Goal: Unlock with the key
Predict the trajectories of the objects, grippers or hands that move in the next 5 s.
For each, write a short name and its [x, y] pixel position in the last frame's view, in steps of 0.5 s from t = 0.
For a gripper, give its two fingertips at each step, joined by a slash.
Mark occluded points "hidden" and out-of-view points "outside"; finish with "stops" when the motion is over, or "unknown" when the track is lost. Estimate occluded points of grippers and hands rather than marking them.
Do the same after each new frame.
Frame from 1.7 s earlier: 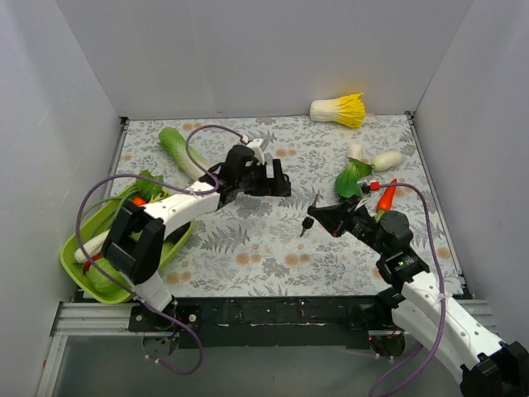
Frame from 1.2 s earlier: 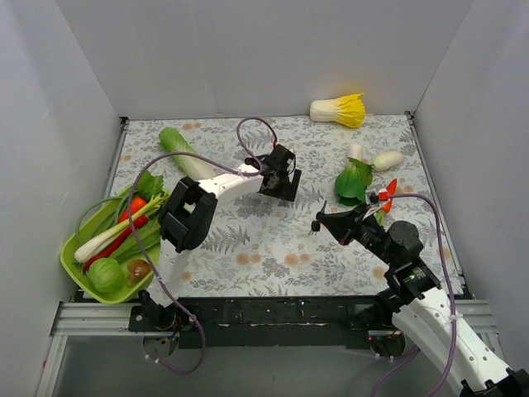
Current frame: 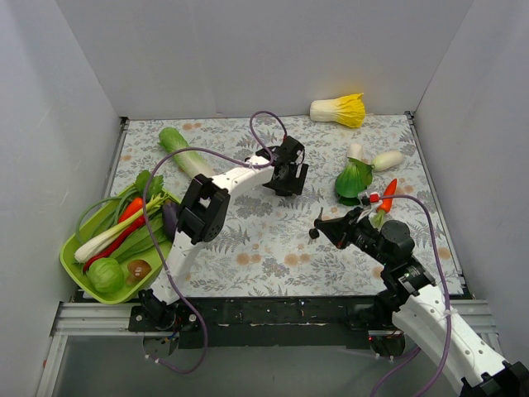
black padlock: [283, 187] [283, 187] [279, 188] [274, 189] [269, 181] [268, 181] [269, 182] [270, 182] [272, 181] [273, 177] [275, 174]
bunch of black-headed keys: [316, 228] [316, 228] [298, 228] [277, 229] [268, 217] [269, 215] [270, 214] [270, 212] [270, 210] [272, 208] [275, 206]
robot's left gripper: [276, 189]/[297, 194] [278, 188]/[293, 192] [266, 199]/[280, 196] [271, 192]/[282, 187] [266, 186]/[278, 181] [265, 185]/[277, 181] [266, 186]/[278, 182] [267, 186]/[279, 183] [267, 186]/[281, 183] [267, 182]/[282, 181] [269, 178]/[284, 178]
robot's right gripper: [318, 223]/[318, 223] [318, 224]/[318, 224] [315, 234]/[315, 233] [280, 226]/[281, 226] [270, 214]/[270, 214] [269, 213]/[269, 213] [269, 208]/[270, 208] [271, 207]/[271, 207] [271, 206]/[272, 206] [273, 202]/[273, 202] [276, 198]/[276, 198]

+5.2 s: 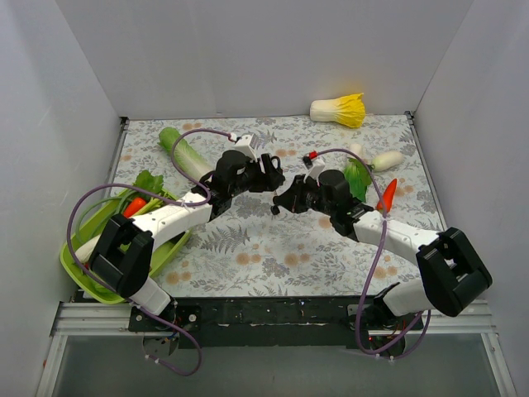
black padlock: [276, 174] [276, 172] [277, 169] [281, 169] [284, 170] [286, 167] [289, 164] [290, 162] [289, 158] [291, 163] [291, 173]
bunch of black-headed keys: [275, 205] [275, 203] [276, 200] [279, 196] [282, 194] [284, 192] [287, 190] [287, 190] [287, 190] [287, 195] [287, 203]
robot's left gripper: [270, 178]/[284, 178] [269, 177]/[284, 177] [271, 173]/[287, 174] [275, 171]/[290, 173] [279, 173]/[294, 175] [283, 173]/[297, 176] [288, 167]/[301, 171] [289, 166]/[301, 172] [290, 163]/[300, 171] [289, 165]/[300, 172] [289, 179]/[301, 184]
robot's right gripper: [277, 198]/[277, 197] [276, 196]/[276, 196] [277, 193]/[277, 193] [279, 189]/[280, 189] [284, 184]/[284, 184] [287, 185]/[287, 185] [290, 179]/[290, 179] [289, 179]/[289, 179] [288, 177]/[288, 177] [288, 179]/[288, 178] [290, 192]/[301, 186]

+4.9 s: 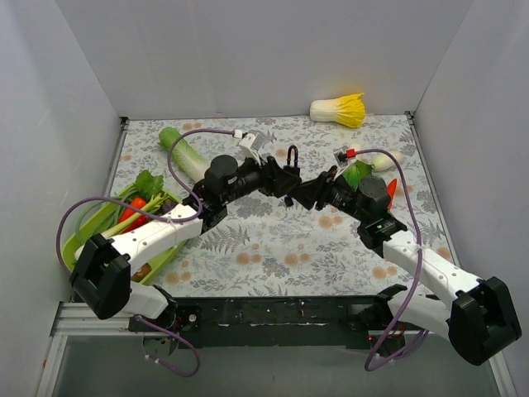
black padlock: [292, 169] [289, 190] [293, 220] [288, 224] [288, 224] [287, 220] [286, 213] [284, 206] [277, 207] [271, 213] [271, 223]
bunch of black-headed keys: [288, 199] [282, 217] [276, 246] [269, 247] [272, 247] [269, 246] [270, 236] [268, 230] [265, 232] [263, 237] [266, 247]
robot's left gripper: [289, 174]/[301, 179] [285, 191]/[297, 197] [293, 224]/[293, 237] [289, 228]/[284, 239] [290, 227]/[285, 238] [289, 223]/[286, 234] [285, 212]/[288, 223] [281, 205]/[287, 216] [273, 195]/[283, 204] [262, 223]/[277, 226] [263, 232]/[279, 233]
robot's right gripper: [288, 188]/[295, 185] [309, 194]/[328, 188] [293, 191]/[300, 171] [297, 218]/[294, 198] [296, 226]/[294, 210] [297, 223]/[296, 211] [298, 223]/[298, 213] [296, 219]/[301, 208] [300, 217]/[309, 203] [306, 213]/[318, 200] [309, 219]/[322, 206]

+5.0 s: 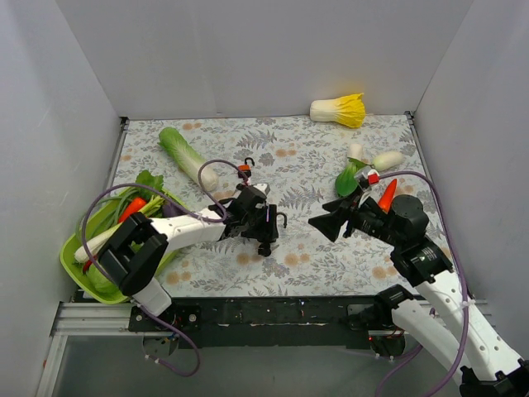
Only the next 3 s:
black padlock: [271, 225] [274, 203] [272, 176] hidden hidden [269, 171] [269, 171]
bunch of black-headed keys: [265, 248] [270, 228] [272, 202] [270, 192] stops
robot's left gripper: [262, 233]/[278, 235] [265, 209]/[281, 208] [264, 184]/[279, 183] [260, 174]/[276, 174] [255, 174]/[278, 176] [253, 165]/[280, 166] [205, 157]/[229, 148]
robot's right gripper: [309, 219]/[321, 206] [310, 223]/[323, 211] [310, 225]/[323, 213] [310, 226]/[323, 213] [310, 226]/[323, 214] [308, 221]/[324, 210] [330, 198]/[349, 195]

